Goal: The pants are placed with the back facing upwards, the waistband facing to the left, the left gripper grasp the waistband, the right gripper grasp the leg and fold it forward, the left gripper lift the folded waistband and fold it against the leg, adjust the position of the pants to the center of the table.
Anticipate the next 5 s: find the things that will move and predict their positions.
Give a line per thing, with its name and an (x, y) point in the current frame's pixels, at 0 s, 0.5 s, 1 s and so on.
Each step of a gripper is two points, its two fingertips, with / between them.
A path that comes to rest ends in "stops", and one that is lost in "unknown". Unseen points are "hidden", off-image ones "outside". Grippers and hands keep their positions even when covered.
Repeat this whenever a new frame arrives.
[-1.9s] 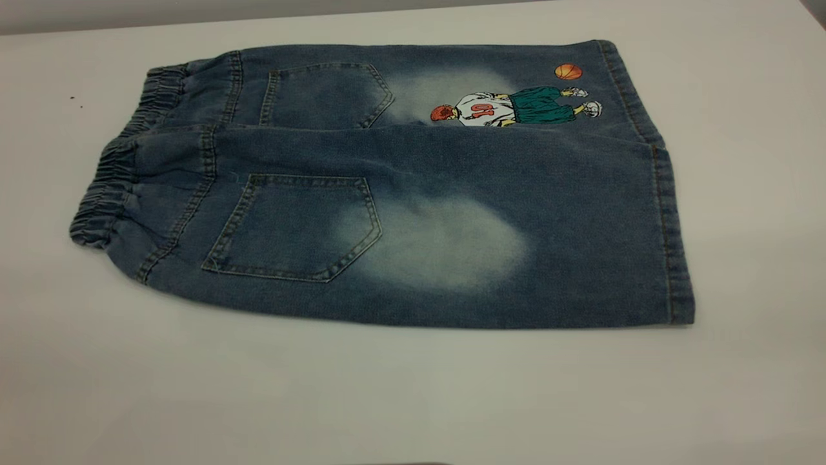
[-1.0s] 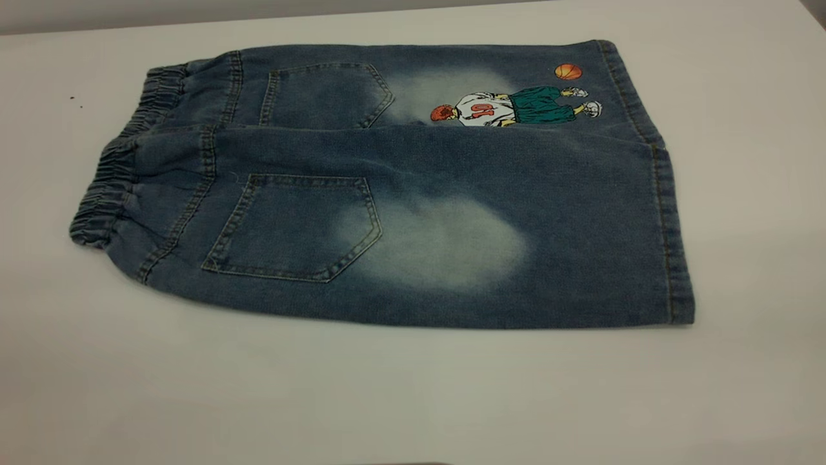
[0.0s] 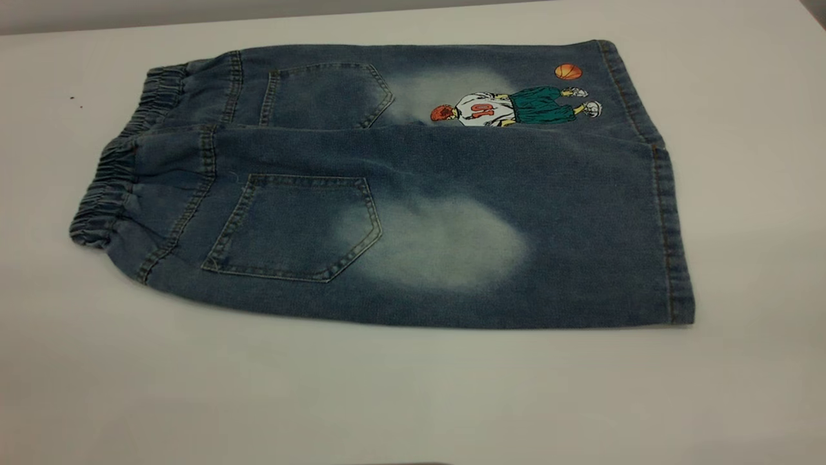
robot's left gripper: outside outside outside outside outside/(42, 91) (18, 221)/(86, 203) (61, 234)/(122, 217) (90, 239)/(142, 223) (121, 223)/(130, 220) (114, 201)/(124, 199) (114, 200)/(123, 198)
robot's right gripper: outside outside outside outside outside outside outside outside outside (726, 99)/(788, 90) (644, 270)/(692, 235)

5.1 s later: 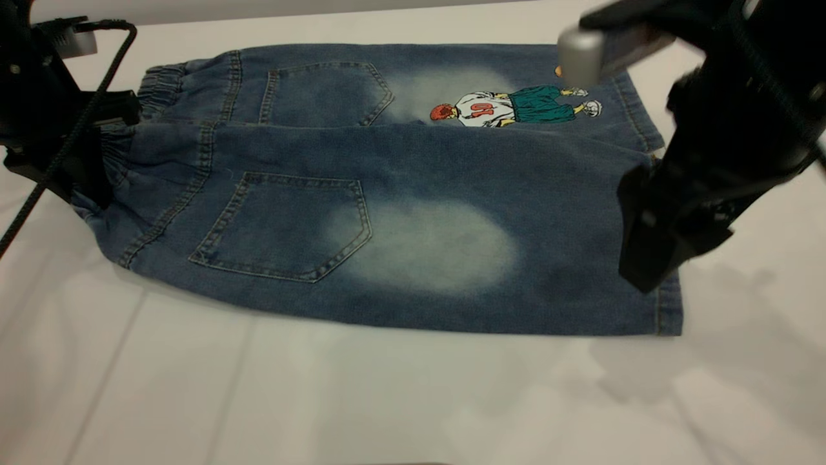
blue denim shorts: (390, 187) (390, 187) (390, 187) (386, 185) (356, 156) (389, 112) (387, 95) (384, 89) (381, 85) (378, 85) (374, 90)
robot's left gripper: (114, 200)/(123, 198) (114, 200)/(123, 198) (114, 200)/(123, 198) (115, 198)/(124, 196) (106, 127)/(116, 124) (145, 80)/(153, 74) (167, 24)/(171, 15) outside (131, 71)/(132, 63) (144, 50)/(146, 41) (150, 62)/(165, 23)
robot's right gripper: (641, 280)/(687, 243) (633, 331)/(673, 292) (633, 347)/(669, 310) (642, 319)/(644, 317) (606, 182)/(608, 180) (662, 72)/(665, 71) (663, 46)/(666, 45) (640, 16)/(643, 16) (628, 22)/(631, 22) (623, 21)/(630, 20) (608, 28)/(645, 24)

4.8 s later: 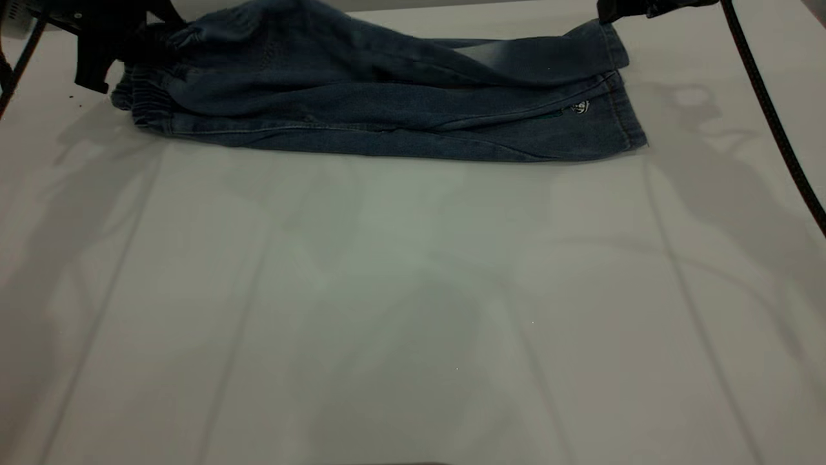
blue denim shorts: (374, 90) (374, 88) (374, 88) (374, 88) (376, 88) (386, 86) (392, 88) (381, 89) (366, 90) (387, 99) (408, 108)
robot's left gripper: (148, 62)/(156, 36) outside (170, 51)/(211, 44) (102, 34)/(147, 31) (127, 60)/(170, 56) (154, 82)/(189, 73) (174, 82)/(181, 80) (143, 33)/(150, 32) outside outside outside
robot's right gripper: (611, 24)/(643, 20) (608, 36)/(648, 32) (591, 53)/(630, 46) (515, 51)/(554, 41) (503, 55)/(542, 47) (475, 6)/(516, 0) (453, 6)/outside (460, 75)/(497, 69) (406, 166)/(442, 156) (341, 205)/(378, 189) outside

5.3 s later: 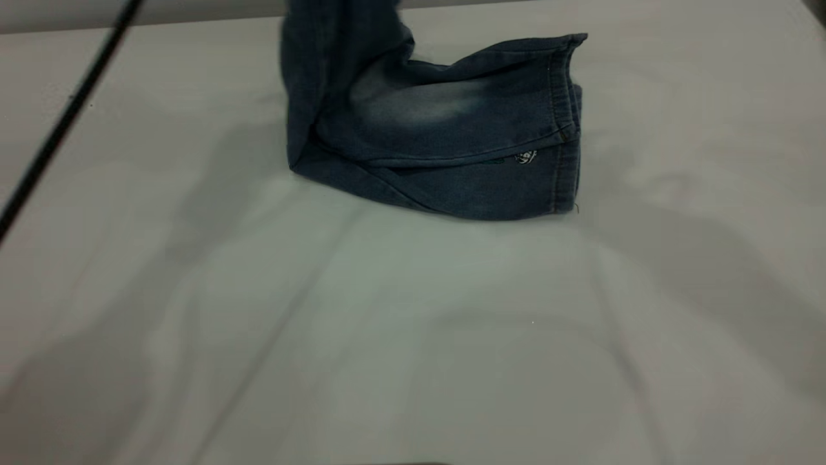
blue denim shorts: (419, 114) (458, 122) (473, 129) (481, 135) (484, 141) (470, 147) (454, 154) stops
robot's left gripper: outside outside outside (480, 18)/(503, 56) (482, 136)/(485, 176) (447, 179)/(475, 209) (447, 166)/(485, 189) outside outside outside outside

